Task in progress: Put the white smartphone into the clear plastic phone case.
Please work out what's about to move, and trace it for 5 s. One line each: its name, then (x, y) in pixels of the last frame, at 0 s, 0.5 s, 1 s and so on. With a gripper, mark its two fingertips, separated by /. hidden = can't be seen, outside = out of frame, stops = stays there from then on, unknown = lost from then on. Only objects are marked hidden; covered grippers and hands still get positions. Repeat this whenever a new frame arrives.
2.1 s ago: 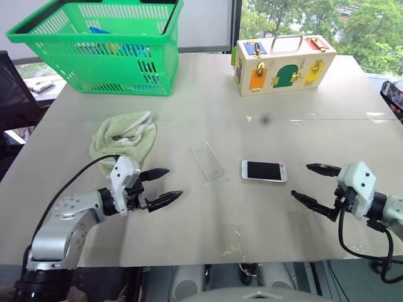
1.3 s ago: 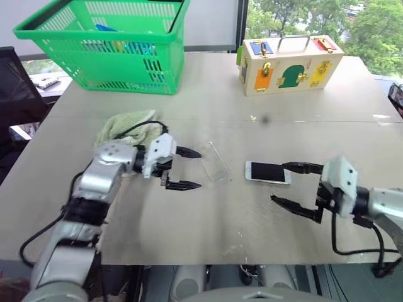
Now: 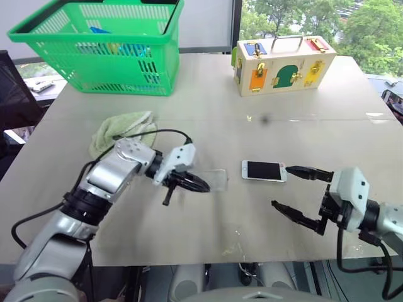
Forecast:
white smartphone: (264, 171) (265, 171) (264, 171) (263, 171) (262, 171) (282, 174) (287, 176) (285, 176) (284, 175) (278, 175) (269, 174)
clear plastic phone case: (205, 181) (208, 184) (208, 182) (208, 182) (208, 182) (207, 182) (208, 183) (207, 183) (207, 183) (203, 184) (197, 185)
left gripper: (210, 188)/(209, 191) (216, 185)/(216, 199) (219, 174)/(220, 203) (213, 172)/(219, 200) (214, 167)/(220, 195) (215, 166)/(222, 193) (216, 160)/(224, 187) (216, 159)/(224, 185) (214, 161)/(223, 187) (212, 162)/(221, 188) (210, 163)/(219, 188)
right gripper: (285, 169)/(271, 202) (282, 164)/(272, 192) (280, 158)/(273, 182) (273, 158)/(270, 182) (271, 162)/(269, 181) (292, 170)/(280, 185) (295, 171)/(279, 184) (304, 172)/(287, 187) (307, 179)/(301, 187) (298, 182)/(298, 184) (284, 178)/(284, 182)

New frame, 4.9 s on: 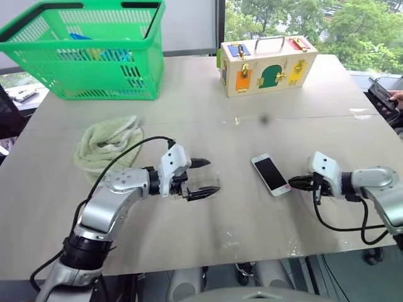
white smartphone: (271, 175) (261, 173) (251, 170) (243, 173) (234, 176) (230, 177) (240, 174) (263, 179) (278, 178) (295, 175) (268, 172)
clear plastic phone case: (197, 185) (199, 185) (200, 185) (201, 185) (202, 186) (203, 187) (203, 187) (205, 187) (232, 184) (263, 181) (264, 176)
left gripper: (211, 162)/(220, 188) (204, 163)/(215, 188) (198, 165)/(210, 189) (186, 168)/(198, 193) (172, 175)/(183, 199) (167, 183)/(176, 206) (189, 191)/(191, 210) (206, 196)/(207, 199) (233, 188)/(234, 196) (263, 177)/(265, 193) (217, 166)/(223, 188)
right gripper: (288, 181)/(288, 182) (267, 167)/(268, 181) (245, 154)/(247, 180) (238, 157)/(239, 182) (230, 163)/(230, 186) (226, 165)/(225, 187) (236, 162)/(234, 185) (259, 167)/(254, 191) (275, 165)/(269, 188) (292, 164)/(285, 186) (263, 159)/(260, 182)

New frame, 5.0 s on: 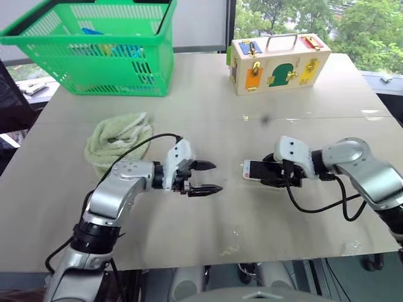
left gripper: (217, 166)/(223, 188) (211, 168)/(219, 191) (209, 171)/(217, 194) (208, 174)/(216, 198) (206, 177)/(213, 201) (203, 179)/(210, 203) (205, 176)/(212, 200) (209, 169)/(217, 193) (210, 170)/(217, 193) (207, 174)/(214, 197) (207, 174)/(214, 197)
right gripper: (263, 159)/(260, 182) (259, 165)/(258, 187) (261, 163)/(260, 186) (263, 160)/(261, 184) (263, 155)/(261, 178) (251, 167)/(250, 169) (248, 166)/(247, 169) (243, 166)/(243, 169) (247, 172)/(247, 175) (246, 181)/(246, 183) (244, 176)/(244, 178)

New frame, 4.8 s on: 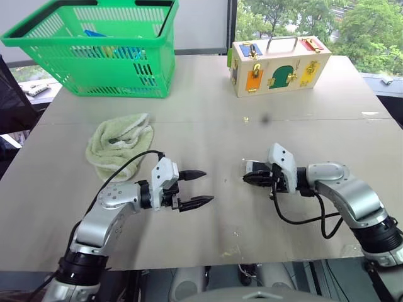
white smartphone: (269, 171) (268, 172) (269, 172) (270, 172) (268, 172) (260, 171) (251, 172) (246, 175) (248, 175) (251, 176) (252, 176)
clear plastic phone case: (265, 171) (264, 171) (265, 172) (265, 172) (264, 172) (259, 171) (251, 172) (246, 175) (248, 175) (251, 176) (252, 176)
left gripper: (207, 174)/(214, 197) (207, 174)/(214, 197) (217, 169)/(223, 185) (232, 166)/(234, 173) (238, 168)/(238, 170) (233, 169)/(233, 171) (226, 171)/(226, 173) (210, 170)/(210, 172) (246, 175)/(245, 177) (243, 176)/(242, 178) (243, 177)/(242, 179)
right gripper: (243, 177)/(243, 179) (246, 174)/(246, 177) (265, 168)/(265, 171) (290, 164)/(290, 166) (296, 168)/(296, 170) (283, 170)/(283, 172) (273, 170)/(273, 172) (271, 171)/(271, 172) (262, 168)/(262, 171) stops

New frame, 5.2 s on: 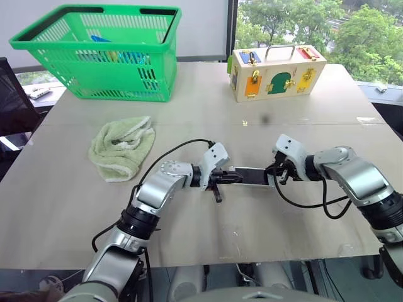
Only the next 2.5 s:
left gripper: (243, 177)/(242, 179) (244, 177)/(243, 179) (242, 177)/(241, 179) (241, 177)/(240, 179) (227, 135)/(236, 145) (200, 146)/(215, 164)
right gripper: (265, 169)/(265, 171) (264, 179)/(264, 182) (271, 184)/(271, 187) (266, 180)/(266, 182) (291, 149)/(278, 159) (319, 162)/(300, 182)

